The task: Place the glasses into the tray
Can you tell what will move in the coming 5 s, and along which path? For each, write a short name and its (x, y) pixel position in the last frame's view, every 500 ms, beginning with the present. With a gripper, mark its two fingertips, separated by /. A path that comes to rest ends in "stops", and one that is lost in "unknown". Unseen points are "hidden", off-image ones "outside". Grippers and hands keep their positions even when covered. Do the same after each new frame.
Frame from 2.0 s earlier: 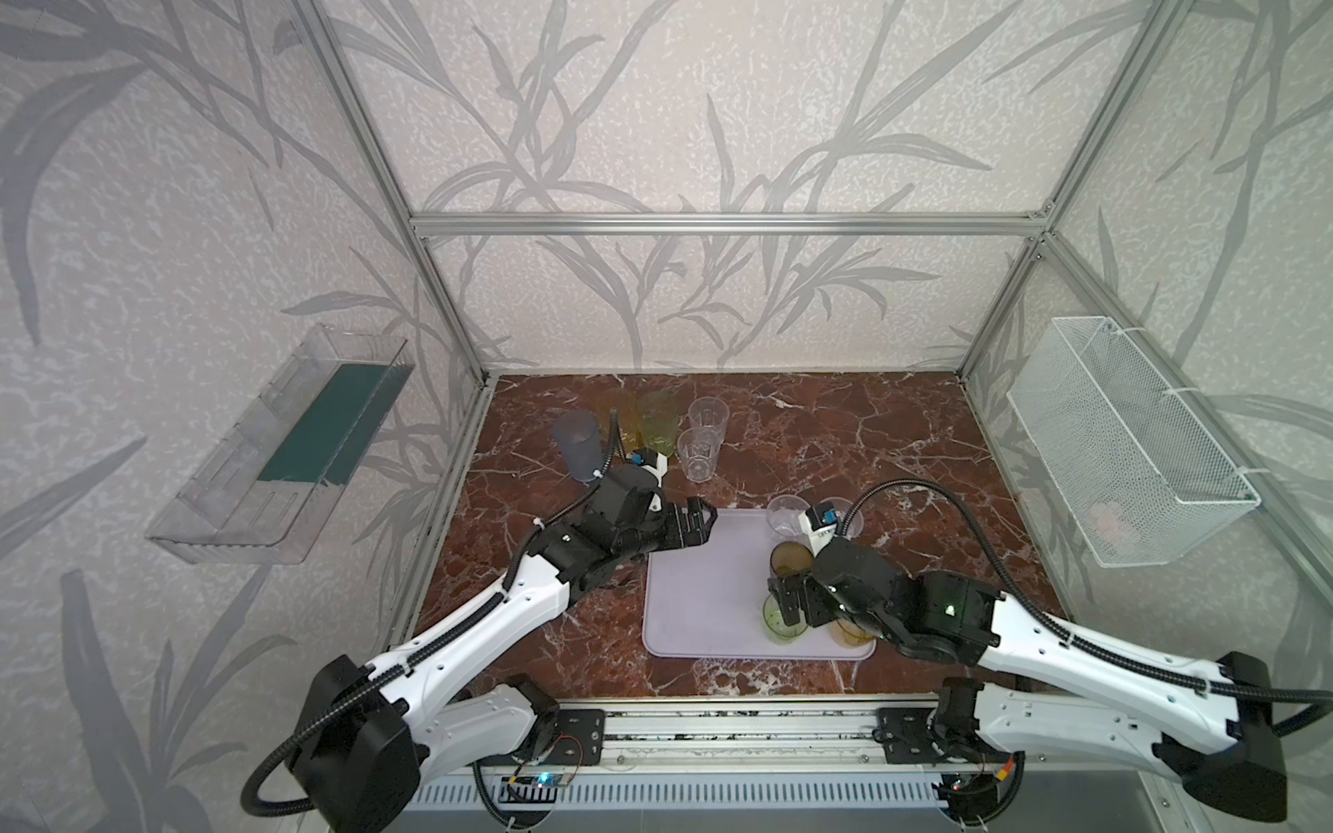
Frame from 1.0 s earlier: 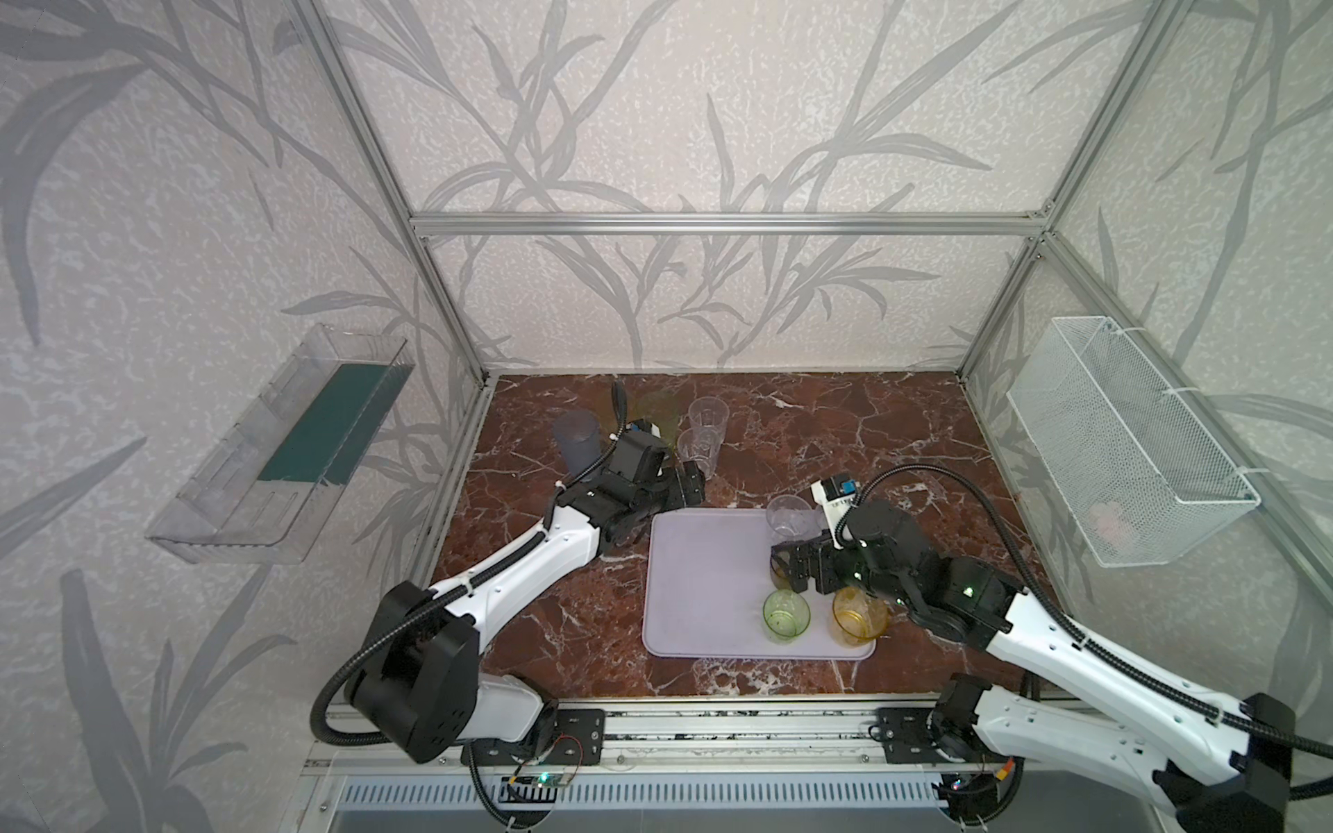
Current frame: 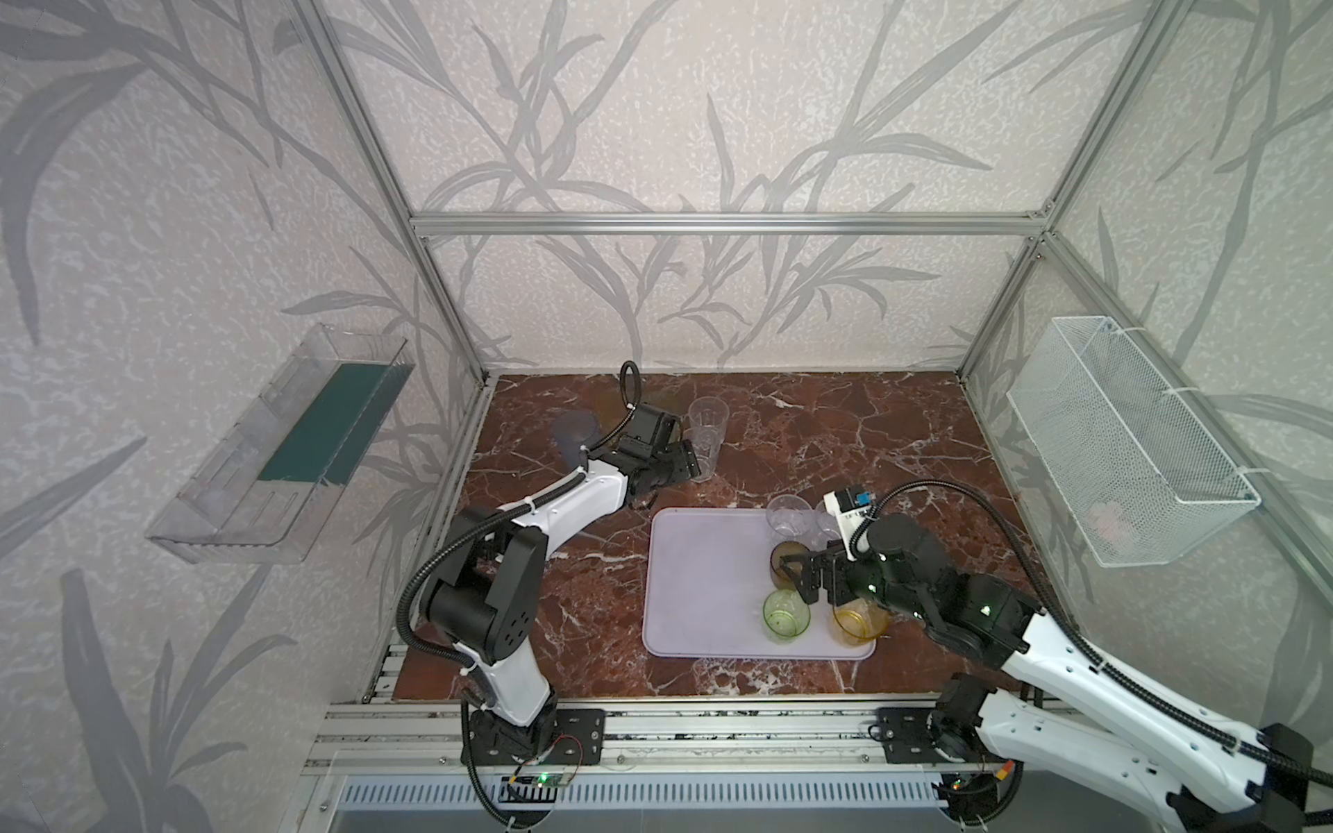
clear faceted glass: (698, 454) (698, 454) (698, 454) (698, 454) (698, 454) (699, 454) (700, 456) (698, 461) (709, 479) (723, 504) (729, 519)
robot's left gripper: (658, 471)/(693, 459) (660, 459)/(685, 451) (668, 448)/(683, 443) (670, 449)/(682, 445) (676, 446)/(681, 444) (678, 447)/(680, 447) (679, 449)/(680, 448) (677, 456)/(679, 456) (675, 459)/(677, 459) (698, 498)/(699, 498) (707, 513)/(708, 513)

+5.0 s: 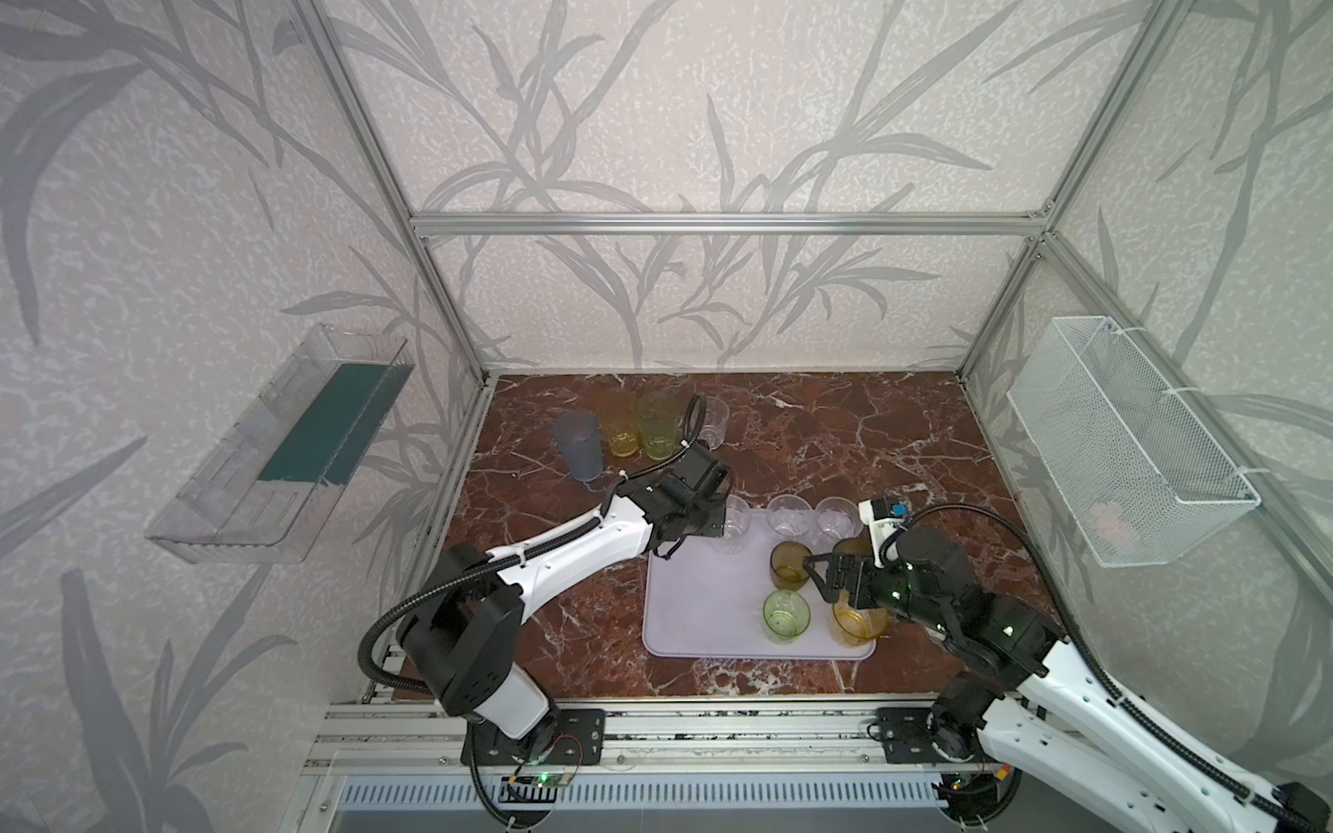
robot's left gripper: (707, 513)/(708, 513) (717, 518)/(718, 518) (713, 515)/(735, 517) (681, 490)/(735, 492) (627, 510)/(681, 507) (629, 522)/(681, 519) stops
robot's right gripper: (804, 562)/(848, 561) (805, 561)/(849, 561) (806, 561)/(850, 561) (798, 552)/(842, 551) (728, 475)/(766, 474) (713, 456)/(731, 457) (710, 428)/(728, 432) (717, 419)/(734, 424) stops

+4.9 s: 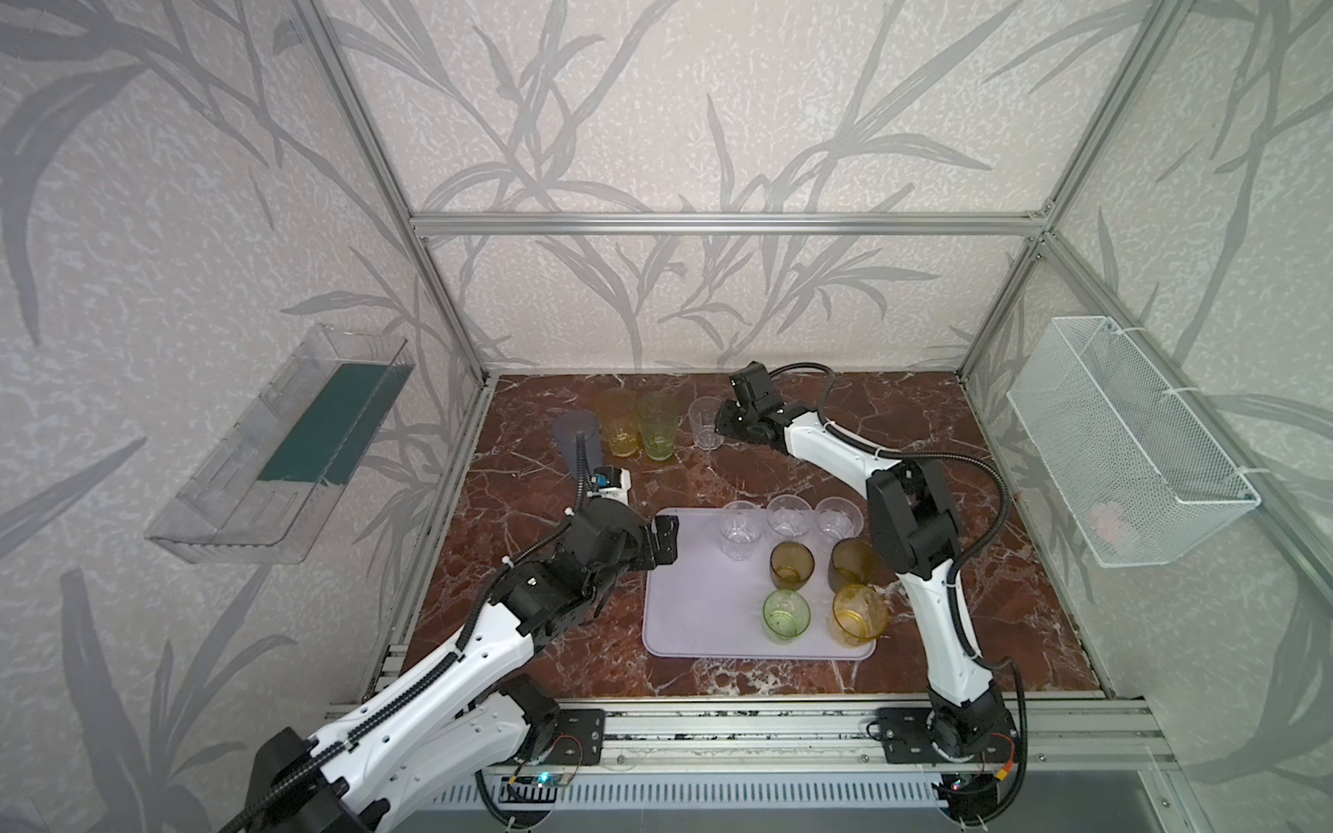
clear faceted glass: (708, 423) (706, 425) (707, 428) (711, 428) (718, 429) (735, 433) (764, 431) (781, 468) (768, 537) (745, 585) (740, 581)
robot's right gripper: (716, 415)/(735, 421) (720, 415)/(736, 420) (723, 417)/(737, 421) (728, 420)/(737, 423) (732, 423)/(736, 424) (752, 439)/(756, 439) (786, 418)/(791, 418) (808, 459)/(813, 458) (791, 539)/(795, 536) (761, 566)/(766, 563) (756, 569)/(761, 567)

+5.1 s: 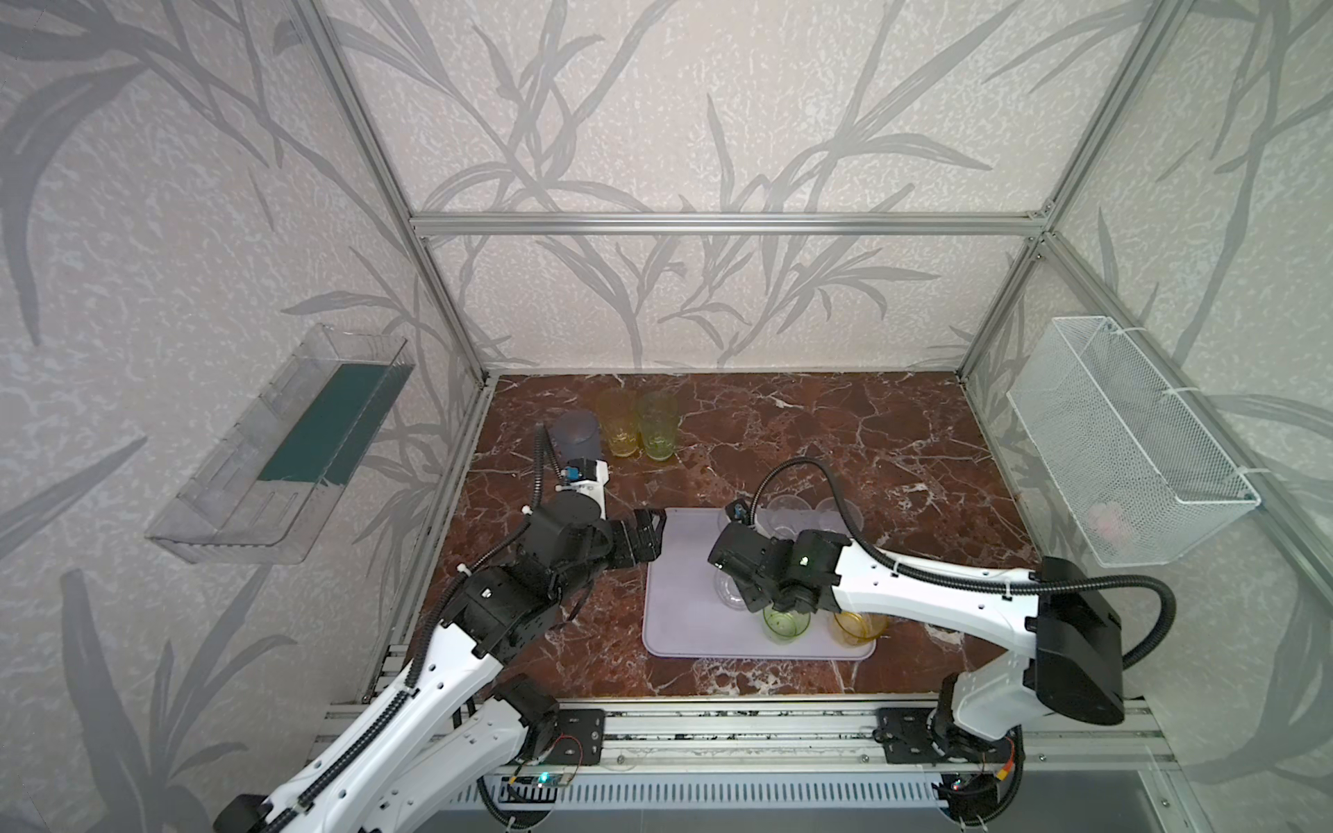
robot's left gripper: (612, 521)/(664, 514) (611, 521)/(664, 514) (610, 523)/(662, 515) (606, 519)/(660, 509) (606, 491)/(661, 480) (616, 436)/(667, 424) (647, 411)/(678, 406) (665, 407)/(681, 405) (671, 406)/(682, 405) (676, 408)/(683, 408) (684, 408)/(685, 408)
robot's right gripper: (756, 569)/(761, 566) (762, 557)/(766, 555) (744, 564)/(768, 554) (732, 551)/(786, 530) (782, 552)/(832, 539) (794, 563)/(841, 552) (799, 574)/(844, 564) (801, 575)/(846, 566) (804, 576)/(851, 569) (810, 575)/(857, 571) (815, 574)/(863, 571)

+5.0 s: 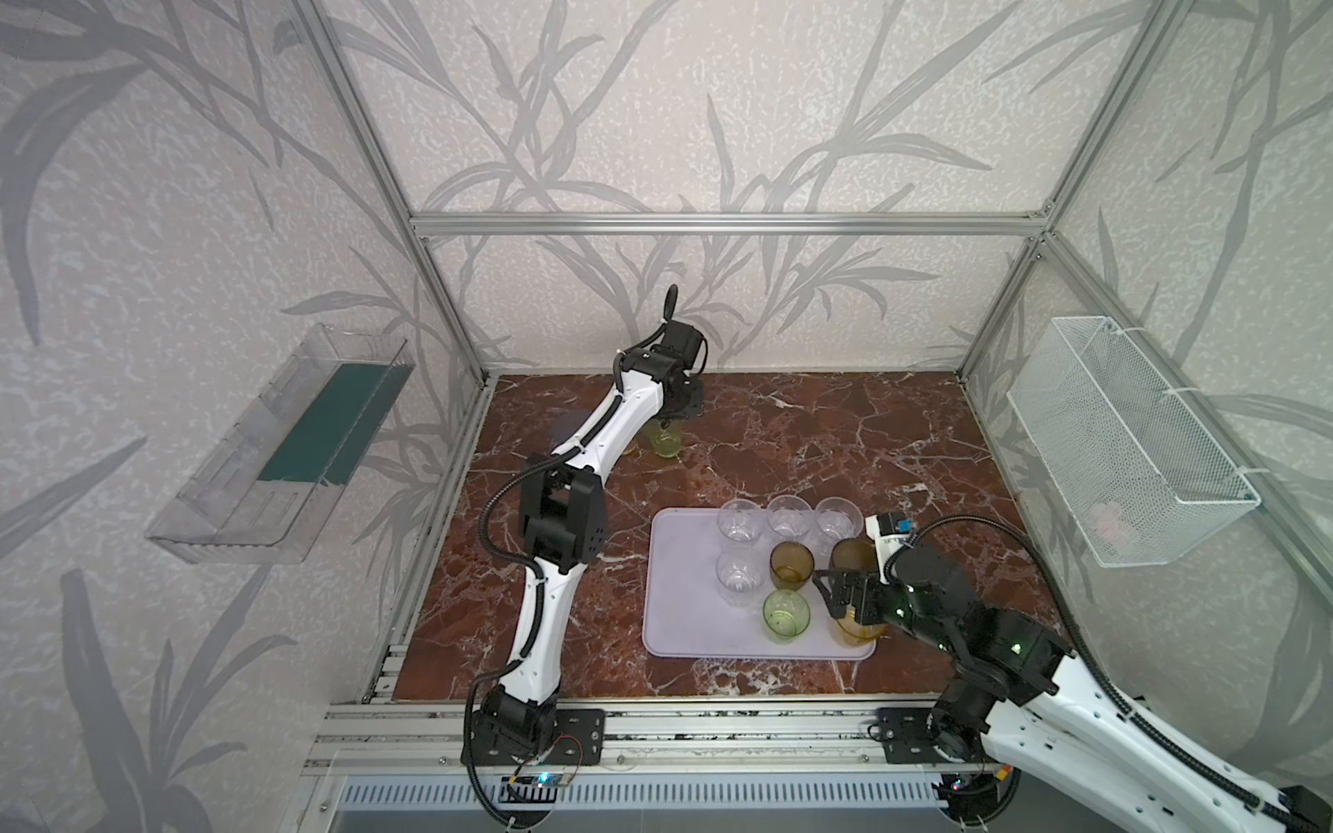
tall green glass: (664, 423) (677, 427) (677, 423) hidden hidden hidden hidden hidden hidden (700, 600) (700, 600)
robot's left gripper: (684, 408)/(685, 408) (693, 410)/(695, 410) (694, 405)/(695, 405) (666, 436)/(668, 436) (643, 497)/(644, 498) (660, 535)/(662, 536) (676, 554)/(677, 554) (691, 568)/(692, 568) (703, 585)/(704, 585) (714, 599)/(715, 600) (695, 584)/(730, 603)

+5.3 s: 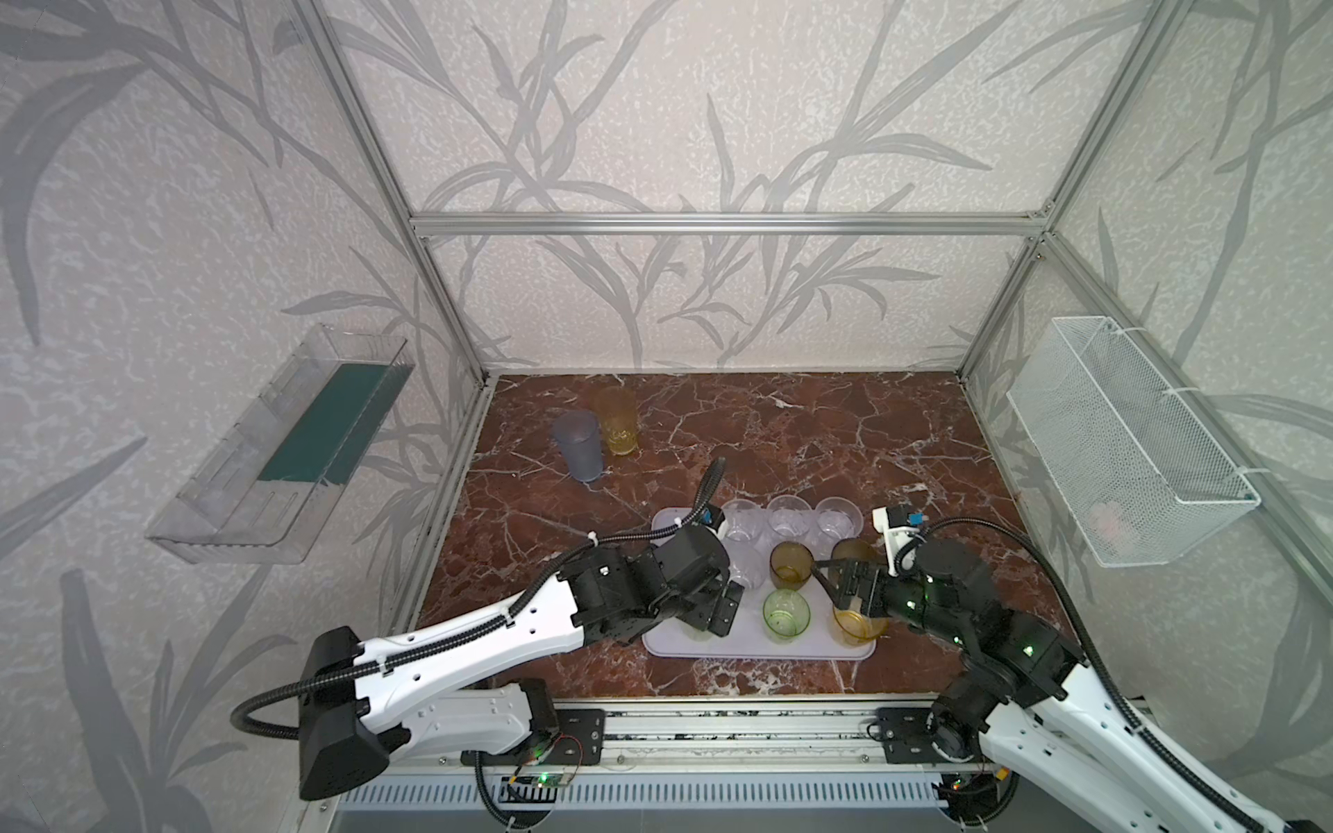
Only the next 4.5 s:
robot's left gripper: (684, 573)/(739, 600) (670, 553)/(726, 573) (599, 485)/(651, 473) (592, 411)/(623, 399) (625, 394)/(642, 390) (632, 399)/(643, 398) (635, 402)/(640, 401) (638, 399)/(639, 399) (649, 406)/(651, 406) (652, 422)/(653, 422)
robot's right gripper: (812, 567)/(851, 569) (808, 563)/(847, 565) (765, 515)/(806, 513) (771, 514)/(810, 510) (797, 534)/(836, 531) (802, 539)/(842, 537) stops

